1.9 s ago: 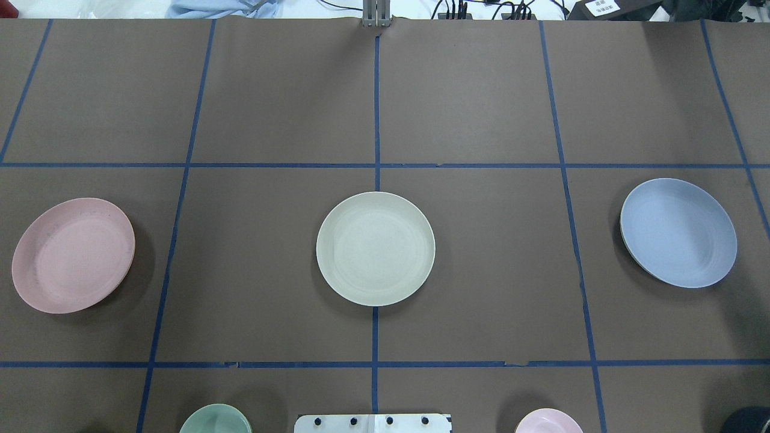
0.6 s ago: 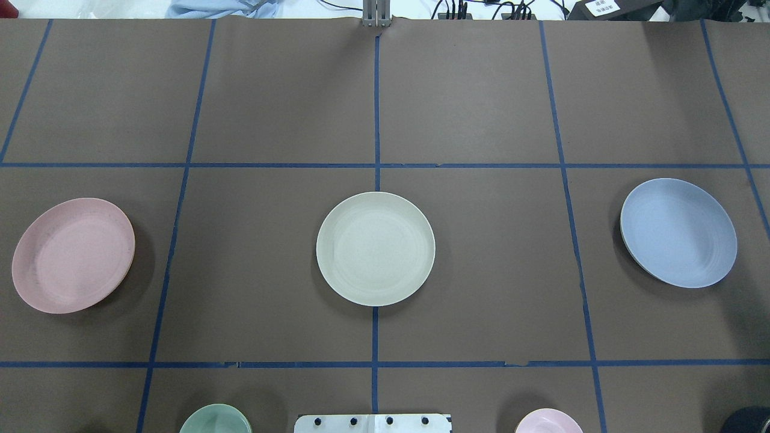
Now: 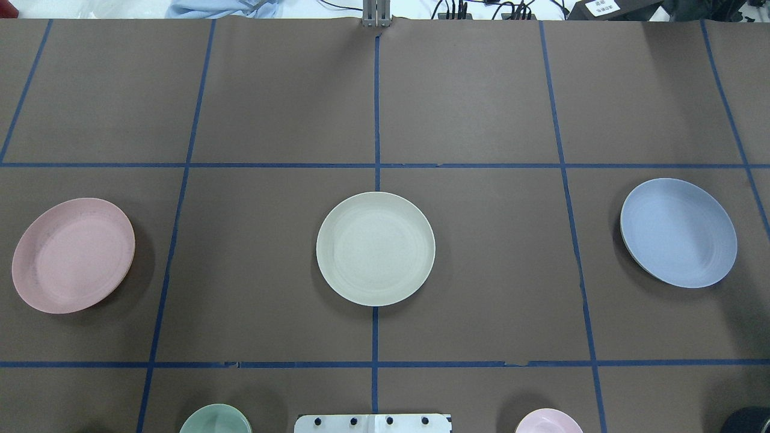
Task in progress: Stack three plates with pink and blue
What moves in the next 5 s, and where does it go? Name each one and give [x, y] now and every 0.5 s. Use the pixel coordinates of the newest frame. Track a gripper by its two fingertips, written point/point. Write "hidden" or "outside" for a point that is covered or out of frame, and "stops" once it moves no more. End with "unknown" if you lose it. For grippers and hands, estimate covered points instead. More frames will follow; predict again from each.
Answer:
pink plate: [73, 255] [73, 255] [73, 255] [73, 255] [73, 255] [73, 255] [75, 256] [94, 247] [151, 205] [239, 202] [334, 222]
robot's left gripper: outside outside outside outside/[16, 234] [7, 232]/[33, 240] [19, 238]/[40, 246] [31, 243]/[39, 247] [45, 234]/[47, 235] [97, 205]/[99, 205] [232, 212]/[234, 212] [305, 232]/[307, 232]
robot's right gripper: outside outside outside outside outside outside outside outside outside [766, 177]/outside [761, 179]/outside

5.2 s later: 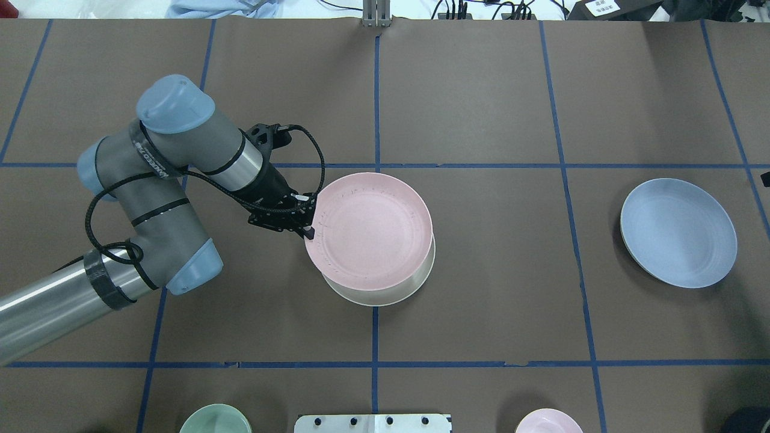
pink plate: [368, 231] [382, 242] [379, 249] stops
blue plate: [679, 232] [679, 232] [679, 232] [679, 232] [679, 232] [679, 232] [679, 232] [679, 232] [679, 232] [674, 230] [627, 202]
robot's left gripper: [315, 237]/[317, 237] [324, 242]/[326, 242] [318, 247]/[334, 245] [306, 231]/[341, 226] [300, 214]/[335, 208] [299, 213]/[334, 207] [297, 213]/[332, 207] [297, 213]/[331, 207] [297, 213]/[332, 207] [298, 212]/[333, 206] [297, 206]/[332, 200]
robot's right gripper: [760, 180]/outside [759, 180]/outside [759, 180]/outside [747, 188]/outside [727, 208]/[769, 208] [721, 217]/[759, 216] [711, 226]/[748, 224] [708, 229]/[742, 227] [707, 230]/[738, 228] [717, 231]/[721, 231] [692, 214]/[694, 214]

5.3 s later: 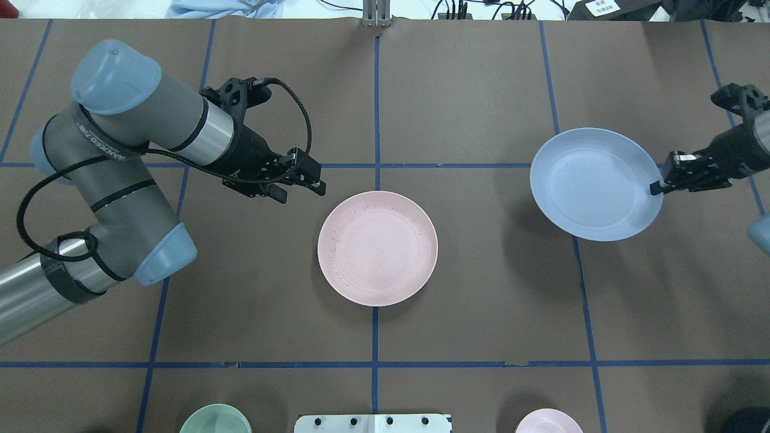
blue plate: [597, 184] [461, 181] [415, 207] [384, 238] [373, 249] stops
robot's left gripper: [287, 196]/[322, 189] [251, 162]/[285, 153] [210, 136]/[243, 126] [206, 134]/[238, 124] [206, 134]/[238, 125] [206, 135]/[238, 125] [205, 135]/[238, 126] [191, 141]/[222, 134] [117, 140]/[147, 141] [4, 131]/[34, 141] outside
robot's right gripper: [647, 190]/[649, 191] [517, 190]/[519, 191] [440, 251]/[442, 252] [428, 268]/[430, 269] [428, 264]/[430, 265] [431, 262]/[433, 263] [422, 245]/[445, 256] [463, 201]/[502, 222] [560, 179]/[601, 191] [692, 152]/[737, 155] [762, 146]/outside

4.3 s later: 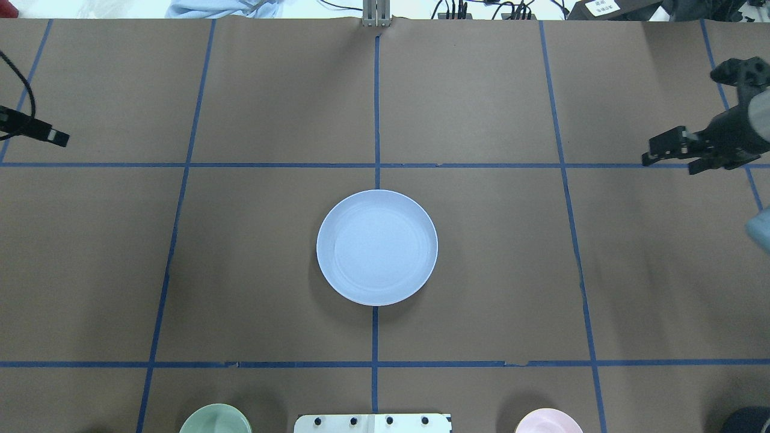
robot's left gripper: [40, 134]/[69, 142] outside outside outside outside outside outside outside outside outside outside
robot's right gripper: [643, 160]/[686, 167] [749, 146]/outside [768, 148]/outside [766, 148]/outside [766, 150]/outside [764, 150]/outside [759, 148]/outside [757, 144]/outside [756, 145]/outside [758, 149]/outside [760, 152]/outside

